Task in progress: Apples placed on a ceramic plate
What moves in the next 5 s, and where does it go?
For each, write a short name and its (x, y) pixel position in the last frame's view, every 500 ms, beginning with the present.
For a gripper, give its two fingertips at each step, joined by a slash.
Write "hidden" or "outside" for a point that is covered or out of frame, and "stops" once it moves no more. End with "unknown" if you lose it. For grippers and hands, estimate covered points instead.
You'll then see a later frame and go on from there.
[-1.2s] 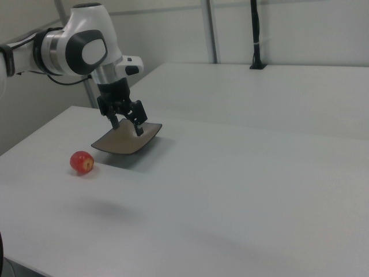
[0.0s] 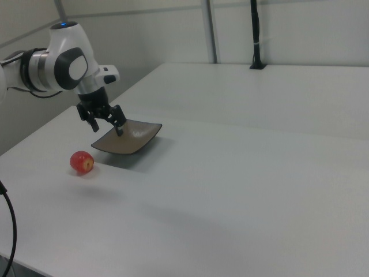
red apple: (82, 162) (82, 162) (82, 162) (82, 162) (82, 162) (82, 162) (80, 155) (78, 147) (90, 142) (111, 139) (122, 138)
gripper: (120, 135)/(98, 131) (97, 135)/(77, 129) (85, 147)/(67, 142) (86, 154)/(69, 149) (86, 155)/(69, 151) (88, 157)/(70, 153) (89, 159)/(73, 156) (87, 153)/(74, 150) (90, 132)/(76, 128) (116, 128)/(103, 124) (118, 131)/(103, 127)

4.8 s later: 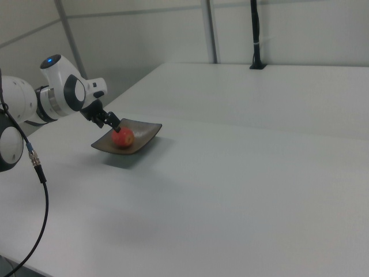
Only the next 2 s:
red apple: (123, 137) (121, 139) (128, 136) stops
gripper: (119, 131)/(103, 127) (119, 130)/(103, 127) (115, 130)/(95, 131) (129, 116)/(106, 115) (148, 123)/(126, 117)

